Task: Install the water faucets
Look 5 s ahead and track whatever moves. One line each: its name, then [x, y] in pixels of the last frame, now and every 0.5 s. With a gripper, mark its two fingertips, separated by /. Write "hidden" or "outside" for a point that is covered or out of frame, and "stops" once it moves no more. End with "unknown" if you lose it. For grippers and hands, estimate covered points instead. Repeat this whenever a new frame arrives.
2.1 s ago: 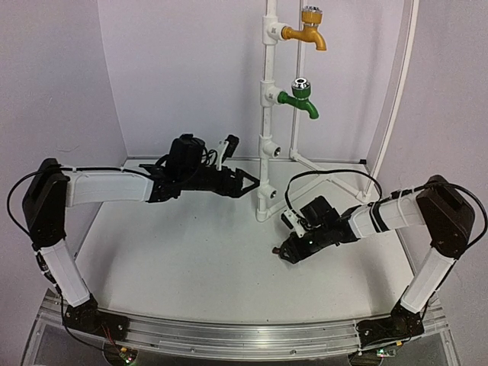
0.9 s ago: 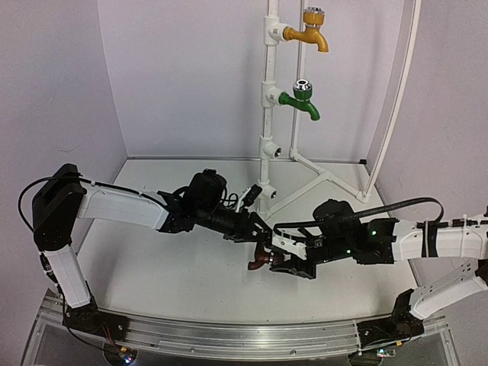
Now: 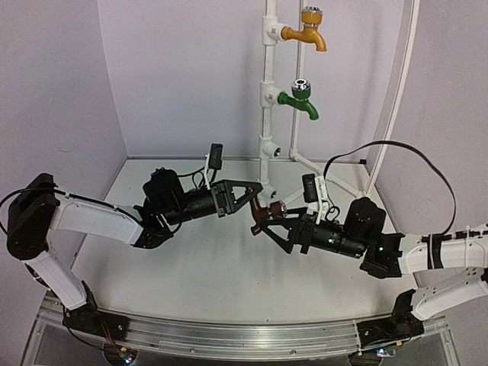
brown faucet: [264, 212] [277, 217] [278, 213] [279, 214] [278, 216] [276, 215] [273, 212] [272, 210] [272, 206] [270, 201] [275, 198]
left gripper: [262, 188]/[257, 185] [277, 190]/[273, 188] [277, 186]/[272, 185] [277, 188]/[272, 186] [276, 191]/[272, 188] [263, 184]/[259, 182] [269, 180]/[264, 177] [267, 193]/[264, 190] [267, 199]/[264, 195] [266, 194]/[263, 191] [259, 202]/[259, 190]
right gripper: [259, 224]/[281, 213] [265, 208]/[276, 201] [268, 202]/[277, 196] [267, 203]/[276, 198] [265, 206]/[274, 200] [262, 212]/[271, 204] [259, 217]/[268, 202] [263, 220]/[278, 200] [265, 217]/[284, 198] [260, 206]/[276, 195] [266, 203]/[275, 195]

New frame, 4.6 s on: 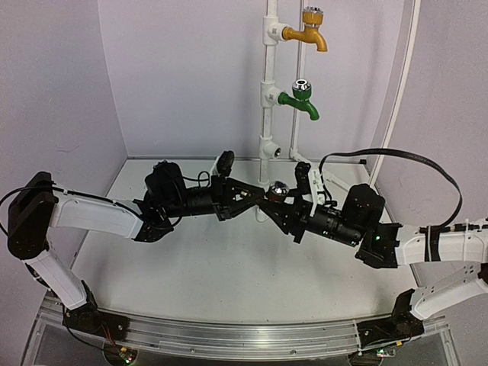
brown faucet: [269, 200] [277, 198] [302, 183] [311, 167] [307, 157] [299, 161] [293, 160] [289, 160] [287, 159] [287, 157] [286, 154]
left gripper: [265, 194]/[262, 191] [257, 204]/[258, 190] [258, 146]/[255, 143] [272, 135]/[265, 132] [278, 132]/[271, 128] stops
right gripper: [259, 204]/[274, 194] [267, 203]/[275, 195] [298, 188]/[302, 179] [308, 171]/[309, 161] [304, 159]/[306, 149] [298, 159]/[299, 151] [292, 159]/[294, 151] [288, 159]/[290, 151] [286, 159]/[288, 151] [284, 158]/[287, 149] [282, 158]/[287, 149]

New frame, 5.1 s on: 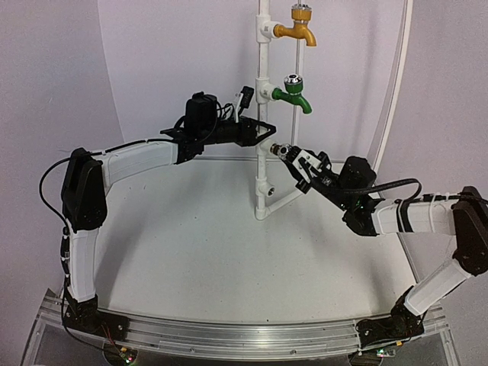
brown faucet: [286, 154] [288, 152] [292, 151] [295, 151] [298, 152] [302, 153] [306, 160] [306, 165] stops
white pipe frame: [300, 118] [300, 118] [300, 118] [301, 119] [302, 119] [303, 121] [308, 124] [312, 126] [313, 127] [309, 126] [309, 126]
left gripper: [276, 130]/[271, 127] [276, 129]/[271, 127] [276, 129]/[271, 127] [278, 129]/[273, 127] [280, 130]/[274, 128] [282, 132]/[277, 130] [287, 137]/[281, 134] stops
right gripper: [281, 158]/[287, 149] [280, 153]/[287, 149] [281, 150]/[287, 150] [283, 151]/[289, 150] [286, 151]/[291, 149] [290, 154]/[295, 149] [297, 156]/[299, 160] [300, 159]/[299, 169] [299, 162]/[295, 174] [312, 154]/[301, 188] [323, 174]/[323, 191]

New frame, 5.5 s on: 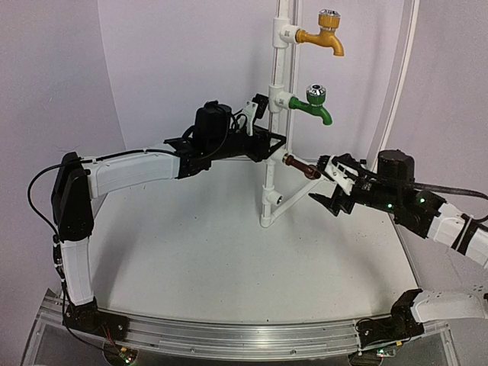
brown faucet: [304, 168] [303, 168] [303, 168] [301, 171] [298, 168] [298, 167] [298, 167] [298, 167] [297, 166] [298, 158] [302, 162]
right gripper: [308, 194]/[326, 158] [301, 180]/[312, 159] [299, 173]/[306, 162] [297, 172]/[305, 165] [298, 162]/[300, 171] [314, 159]/[313, 181] [319, 167]/[322, 176] [309, 182]/[320, 155] [300, 175]/[307, 160] [295, 170]/[305, 162] [319, 155]/[317, 177]

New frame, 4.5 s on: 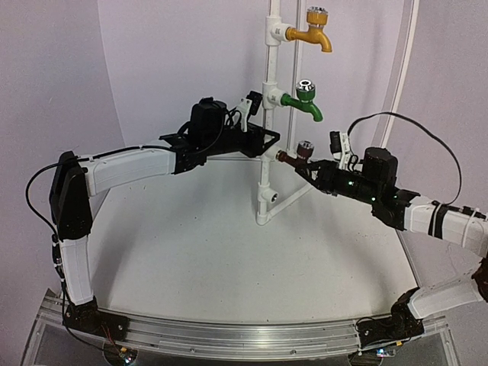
brown faucet: [298, 158] [302, 162] [302, 162] [302, 162] [299, 163] [297, 170] [296, 170] [296, 169] [292, 165] [297, 163] [300, 161]
right gripper: [295, 169]/[305, 162] [319, 157]/[318, 176] [310, 180]/[328, 162] [302, 180]/[313, 150] [299, 166]/[303, 158] [305, 162]/[310, 169] [306, 171]/[322, 156] [304, 188]/[304, 161] [295, 172]/[296, 161] [302, 158]/[307, 154] [303, 158]/[312, 149]

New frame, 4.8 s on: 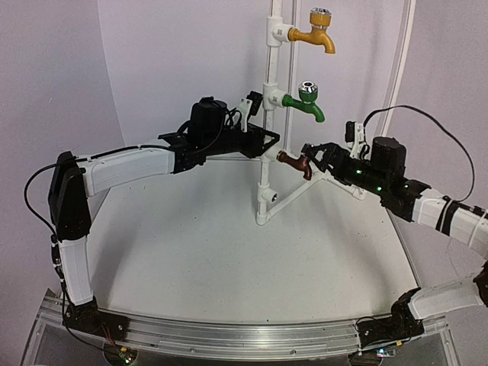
brown faucet: [300, 162] [300, 161] [299, 162] [296, 163] [290, 166] [289, 167] [290, 168] [289, 167] [290, 162] [295, 160] [295, 162]
right gripper: [306, 149]/[313, 149] [298, 175]/[309, 148] [300, 191]/[300, 145] [296, 173]/[298, 159] [286, 161]/[291, 174] [287, 168]/[294, 168] [293, 183]/[302, 153] [288, 178]/[292, 156] [285, 169]/[291, 158] [288, 164]/[296, 159] [299, 157]/[309, 160]

